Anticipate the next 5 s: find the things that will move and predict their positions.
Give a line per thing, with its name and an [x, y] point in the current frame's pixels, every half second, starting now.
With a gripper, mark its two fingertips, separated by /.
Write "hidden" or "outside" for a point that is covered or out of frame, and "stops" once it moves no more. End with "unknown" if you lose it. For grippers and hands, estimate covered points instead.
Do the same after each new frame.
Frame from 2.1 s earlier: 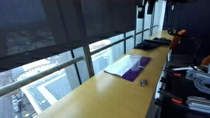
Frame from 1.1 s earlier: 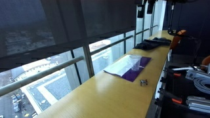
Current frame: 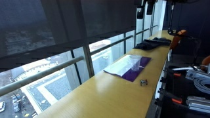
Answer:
gripper: [148, 15]/[140, 19] [137, 21]/[127, 25] [132, 32]/[123, 34] [132, 41]/[124, 43] [135, 46]/[128, 48] [136, 46]/[129, 49] [136, 46]/[128, 48] [139, 45]/[131, 45] [136, 52]/[129, 53] [133, 56]/[125, 57] [133, 58]/[126, 59]

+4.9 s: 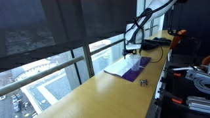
gripper: [133, 58]/[125, 59] [134, 60]/[127, 61] [133, 61]/[128, 61] [130, 61]/[129, 61] [132, 61]/[126, 62] [134, 59]/[126, 61] [136, 59]/[129, 60] [135, 60]/[132, 61] stops

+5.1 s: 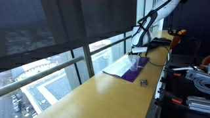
white straw: [132, 63] [132, 63] [132, 61] [130, 50] [130, 46] [130, 46] [133, 47] [130, 46] [128, 45] [128, 47] [128, 49]
gripper: [136, 60]/[131, 61] [134, 61]/[133, 61] [132, 58]/[132, 58] [127, 45]/[127, 45] [126, 39]/[126, 39] [126, 40]/[126, 40] [128, 42]/[127, 42] [126, 41]/[126, 41] [123, 41]/[123, 41] [123, 43]/[123, 43] [122, 46]/[122, 46]

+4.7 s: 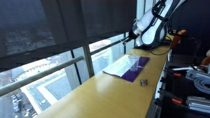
white straw: [128, 48] [128, 50] [127, 52] [124, 50] [123, 50] [123, 50] [123, 50] [124, 52] [128, 52] [131, 50] [133, 48]
gripper: [123, 44]/[123, 44] [122, 46]/[122, 46] [120, 47]/[120, 47] [118, 46]/[118, 46] [117, 46]/[117, 46] [117, 46]/[117, 47] [117, 47]/[117, 47] [118, 48]/[118, 48] [121, 49]/[121, 49] [123, 46]/[123, 46] [125, 43]/[125, 43]

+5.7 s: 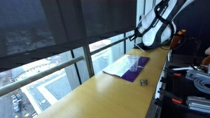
white straw: [136, 44] [134, 46] [131, 44] [129, 37] [133, 31] [133, 26] [128, 37] [127, 43] [129, 47] [134, 52] [134, 56]
gripper: [130, 40]/[130, 40] [129, 43]/[129, 43] [126, 40]/[126, 40] [123, 34]/[123, 34] [127, 29]/[127, 29] [132, 20]/[132, 20] [123, 35]/[122, 35] [116, 39]/[116, 39] [125, 41]/[125, 41] [129, 49]/[129, 49] [128, 54]/[128, 54]

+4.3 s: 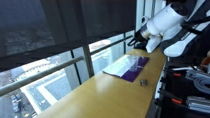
white straw: [134, 49] [134, 56] [130, 49] [131, 44] [137, 42] [138, 38] [137, 40] [134, 42] [130, 42] [130, 42] [131, 45]
gripper: [128, 45]/[128, 45] [129, 55]/[129, 55] [125, 45]/[125, 45] [126, 39]/[126, 39] [130, 40]/[130, 40] [135, 37]/[135, 37] [137, 39]/[137, 39] [136, 45]/[136, 45] [129, 43]/[129, 43] [130, 42]/[130, 42] [132, 48]/[132, 48]

